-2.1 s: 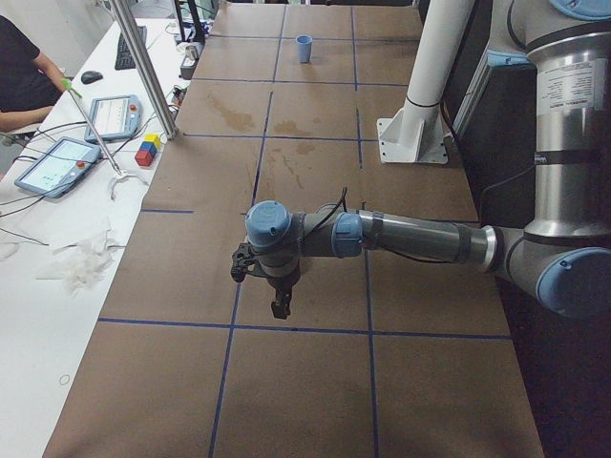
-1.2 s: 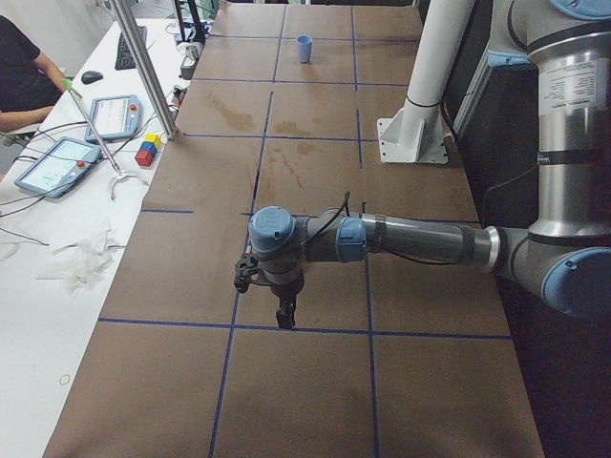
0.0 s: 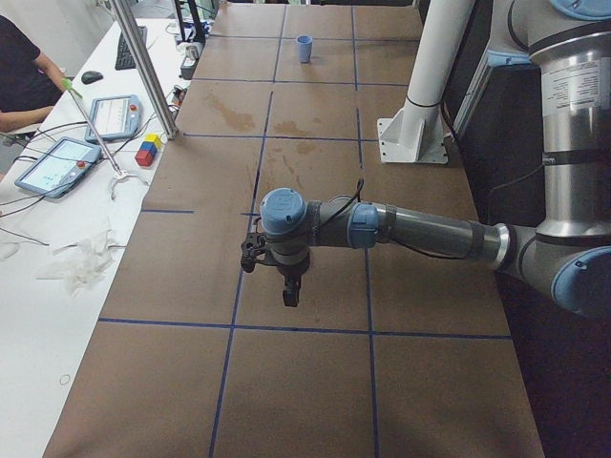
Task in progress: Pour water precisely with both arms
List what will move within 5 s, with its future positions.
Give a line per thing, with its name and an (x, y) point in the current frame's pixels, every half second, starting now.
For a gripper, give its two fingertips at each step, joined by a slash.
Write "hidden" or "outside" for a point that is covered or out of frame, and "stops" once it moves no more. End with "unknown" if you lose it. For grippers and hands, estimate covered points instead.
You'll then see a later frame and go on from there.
light green bowl: hidden hidden (281, 250) (281, 250) (281, 250) (281, 250) (281, 249) (281, 248) (284, 214) (287, 181) (291, 148)
robot's left gripper: (295, 301)/(300, 268) (296, 301)/(300, 268) (291, 285)/(293, 254) (289, 269)/(288, 242) (284, 263)/(282, 237) (286, 263)/(284, 239) (287, 265)/(286, 247) (287, 257)/(286, 255) (280, 228)/(280, 227) (284, 188)/(284, 187) (295, 158)/(295, 157)

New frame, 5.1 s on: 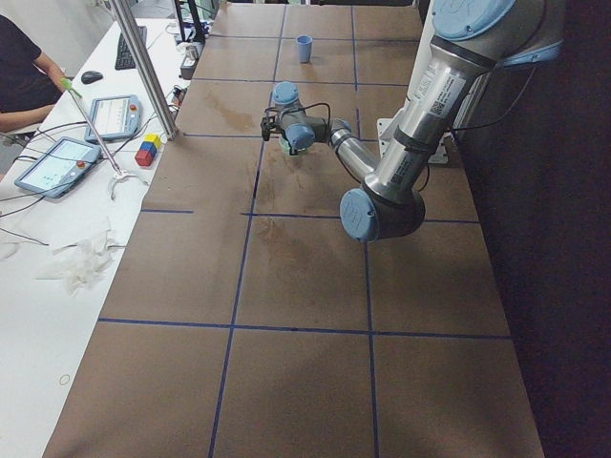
robot's left gripper: (297, 155)/(297, 155) (299, 142)/(299, 142) (297, 141)/(297, 141) (299, 141)/(299, 140) (298, 142)/(299, 132) (293, 134)/(294, 118) (289, 134)/(289, 116) (286, 139)/(287, 120) (283, 145)/(284, 125) stops
robot's right gripper: (323, 5)/outside (323, 5)/outside (323, 5)/outside (323, 5)/outside (323, 5)/outside (321, 8)/(315, 1) (322, 13)/(315, 7) (324, 26)/(318, 19) (324, 36)/(320, 29) (323, 39)/(321, 31) (320, 39)/(318, 31)

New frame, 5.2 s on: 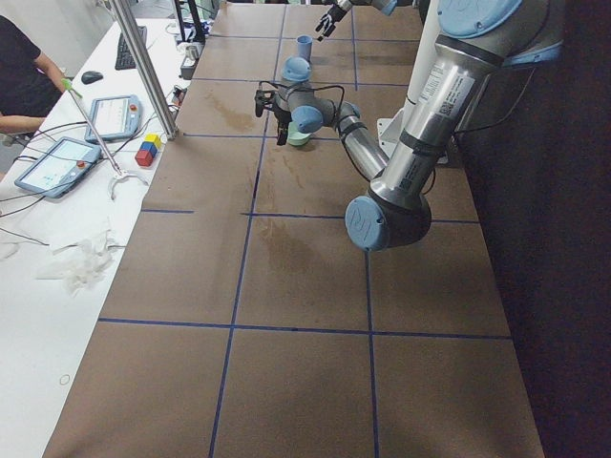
robot's right gripper: (320, 40)/(318, 31) (319, 42)/(317, 32) (318, 47)/(316, 37) (316, 48)/(314, 38) (314, 49)/(312, 39) (314, 52)/(312, 42) (313, 54)/(311, 45) (311, 52)/(309, 42) (308, 51)/(307, 42) stops

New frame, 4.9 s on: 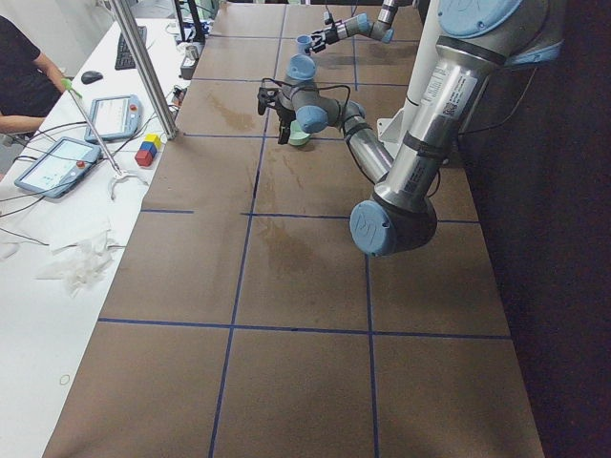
robot's right gripper: (306, 51)/(306, 41) (304, 53)/(303, 43) (303, 53)/(303, 43) (300, 53)/(299, 45) (296, 52)/(295, 43) (292, 59)/(289, 50) (292, 70)/(288, 61) (294, 92)/(290, 79) (293, 103)/(289, 88) (292, 109)/(288, 93) (294, 111)/(289, 94)

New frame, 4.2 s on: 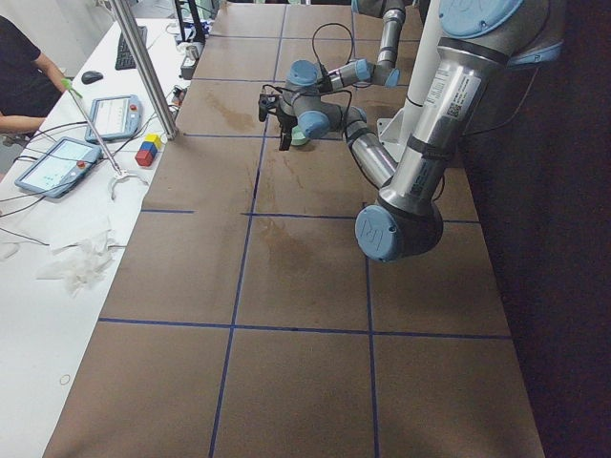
robot's right gripper: (293, 106)/(289, 90) (292, 111)/(288, 93) (295, 112)/(291, 94) (297, 112)/(291, 94) (297, 112)/(291, 94) (297, 111)/(291, 93) (296, 110)/(291, 92) (297, 110)/(291, 92) (296, 109)/(291, 91) (297, 106)/(293, 91) (300, 90)/(297, 80)

